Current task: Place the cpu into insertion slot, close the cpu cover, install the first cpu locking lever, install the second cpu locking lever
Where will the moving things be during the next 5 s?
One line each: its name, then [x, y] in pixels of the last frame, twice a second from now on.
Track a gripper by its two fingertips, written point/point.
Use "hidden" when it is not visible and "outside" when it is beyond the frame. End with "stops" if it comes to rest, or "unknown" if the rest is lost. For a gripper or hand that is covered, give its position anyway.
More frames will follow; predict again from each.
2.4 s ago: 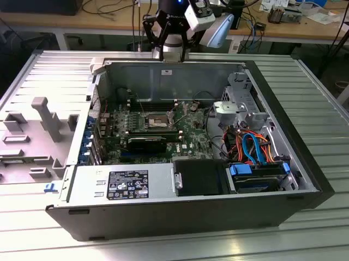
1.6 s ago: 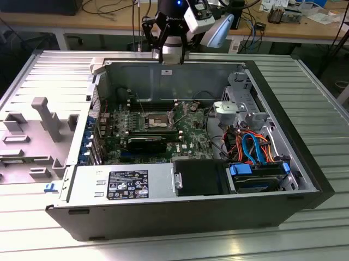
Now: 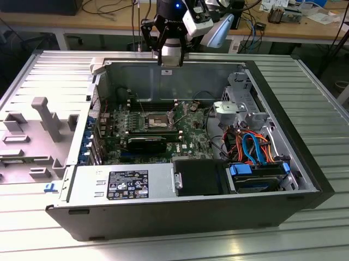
square silver CPU: [170, 61] [170, 62] [170, 62] [170, 62] [169, 63] [168, 64] [168, 65] [167, 66] stops
gripper: [179, 64]/[161, 64] [179, 65]/[161, 64] [178, 65]/[161, 64] [178, 65]/[160, 64] [178, 65]/[160, 65] [177, 66]/[159, 66] [176, 68]/[158, 68] [175, 70]/[158, 69] stops

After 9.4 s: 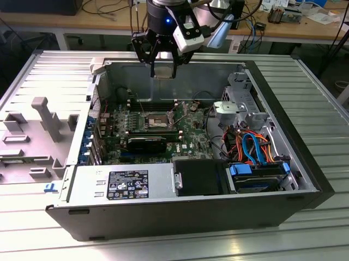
square silver CPU: [163, 73] [163, 74] [162, 74] [162, 75] [162, 75] [162, 76] [162, 78] [162, 79] stops
gripper: [172, 76]/[154, 75] [172, 77]/[154, 76] [172, 77]/[154, 77] [172, 78]/[154, 77] [172, 78]/[154, 78] [172, 79]/[154, 78] [172, 79]/[154, 78] [171, 83]/[154, 82] stops

